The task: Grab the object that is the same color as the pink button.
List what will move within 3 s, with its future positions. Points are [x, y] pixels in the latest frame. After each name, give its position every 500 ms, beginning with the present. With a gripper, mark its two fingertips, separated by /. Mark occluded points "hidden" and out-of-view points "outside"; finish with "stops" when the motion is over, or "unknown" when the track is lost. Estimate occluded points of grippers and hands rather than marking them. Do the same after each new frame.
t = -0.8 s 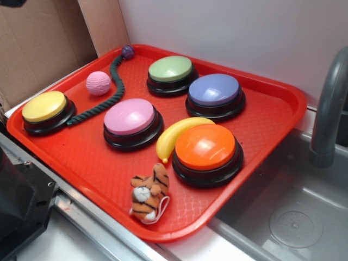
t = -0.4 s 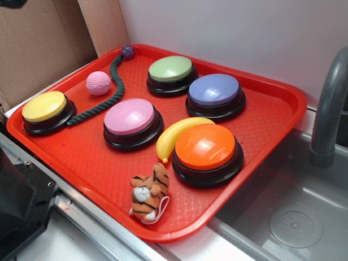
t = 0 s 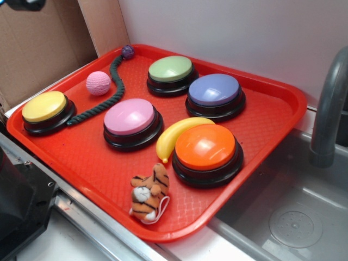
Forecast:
pink crocheted ball: [98, 83] [98, 83] [98, 83] [103, 83] [105, 84] [84, 51] [72, 31]
robot's right gripper: [3, 10]/[37, 14] [40, 30]/[78, 28] [60, 62]/[96, 56] [79, 86]/[112, 82] [91, 90]/[115, 86] [81, 69]/[101, 66] [62, 13]/[84, 12]

